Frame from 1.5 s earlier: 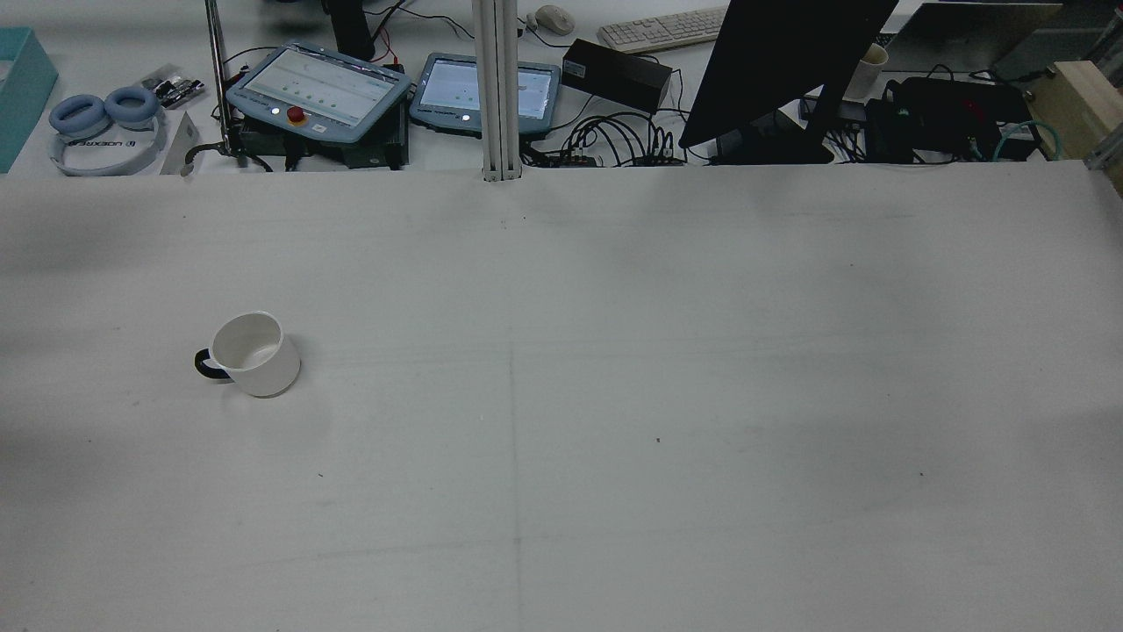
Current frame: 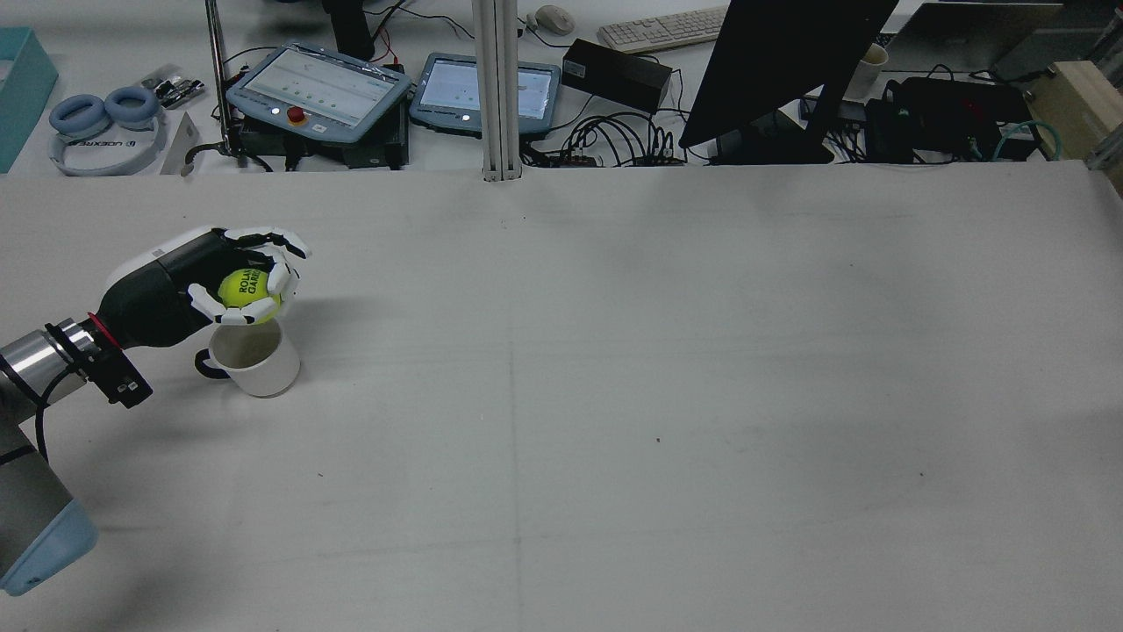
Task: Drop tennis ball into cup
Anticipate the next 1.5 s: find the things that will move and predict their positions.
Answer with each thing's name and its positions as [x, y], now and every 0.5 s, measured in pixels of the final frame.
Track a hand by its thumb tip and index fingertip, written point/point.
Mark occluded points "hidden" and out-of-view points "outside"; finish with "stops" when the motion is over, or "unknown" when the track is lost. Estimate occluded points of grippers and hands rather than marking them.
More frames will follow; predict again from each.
yellow tennis ball: [249, 295] [267, 327] [261, 353] [254, 351]
robot hand: [274, 304]/[309, 255] [270, 309]/[314, 239] [240, 284]/[281, 211] [47, 116]/[72, 40]

